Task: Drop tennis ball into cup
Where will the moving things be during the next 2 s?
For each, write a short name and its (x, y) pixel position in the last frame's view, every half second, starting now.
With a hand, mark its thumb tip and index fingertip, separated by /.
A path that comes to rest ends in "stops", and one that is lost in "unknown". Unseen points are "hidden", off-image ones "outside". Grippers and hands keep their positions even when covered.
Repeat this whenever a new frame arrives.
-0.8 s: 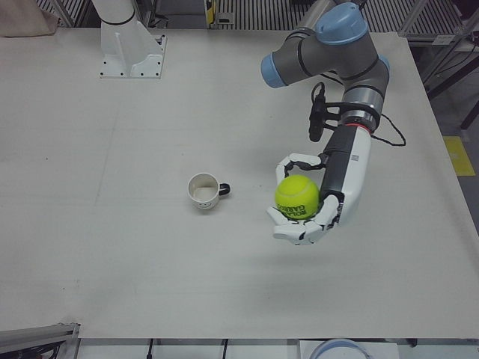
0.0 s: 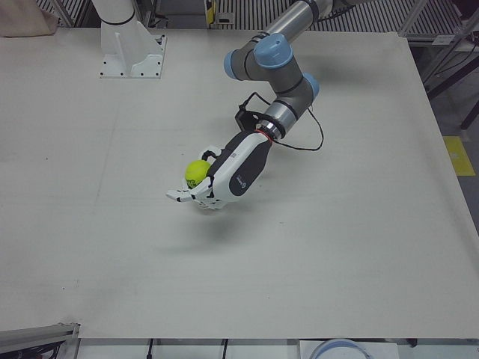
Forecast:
yellow tennis ball: (199, 174) (202, 185) (205, 194) stops
white five-fingered robot hand: (204, 159)/(168, 194) (203, 162)/(170, 195) (208, 166)/(179, 197) (261, 176)/(242, 210) (301, 183)/(290, 219)

